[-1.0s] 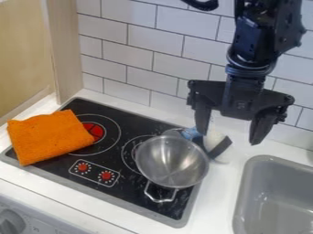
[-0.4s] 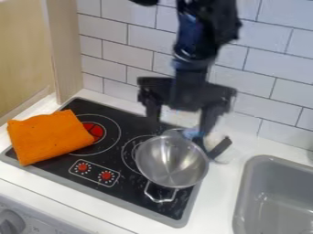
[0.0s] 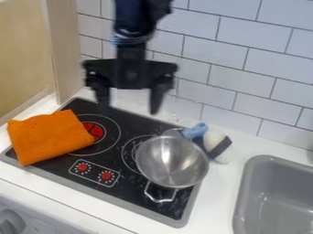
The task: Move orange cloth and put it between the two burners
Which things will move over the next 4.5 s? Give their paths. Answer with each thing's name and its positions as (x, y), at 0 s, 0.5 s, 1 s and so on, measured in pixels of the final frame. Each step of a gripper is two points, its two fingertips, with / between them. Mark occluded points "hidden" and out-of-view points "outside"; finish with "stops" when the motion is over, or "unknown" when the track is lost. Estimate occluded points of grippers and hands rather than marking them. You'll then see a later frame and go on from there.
orange cloth: (48, 137) (48, 137) (48, 137) (48, 137) (49, 136) (54, 134) (71, 132) (99, 130) (136, 128) (138, 128)
blue-handled utensil: (185, 133) (185, 133) (185, 133) (185, 133) (185, 133) (185, 133) (185, 133) (187, 134) (191, 134) (193, 135)
black robot gripper: (104, 109)/(153, 114) (62, 115)/(110, 112) (34, 119)/(80, 114) (29, 125)/(71, 122) (30, 137)/(71, 134) (37, 140)/(76, 136) (55, 137)/(92, 132) (85, 135)/(121, 131) (123, 132)/(158, 131) (123, 132)/(158, 131)

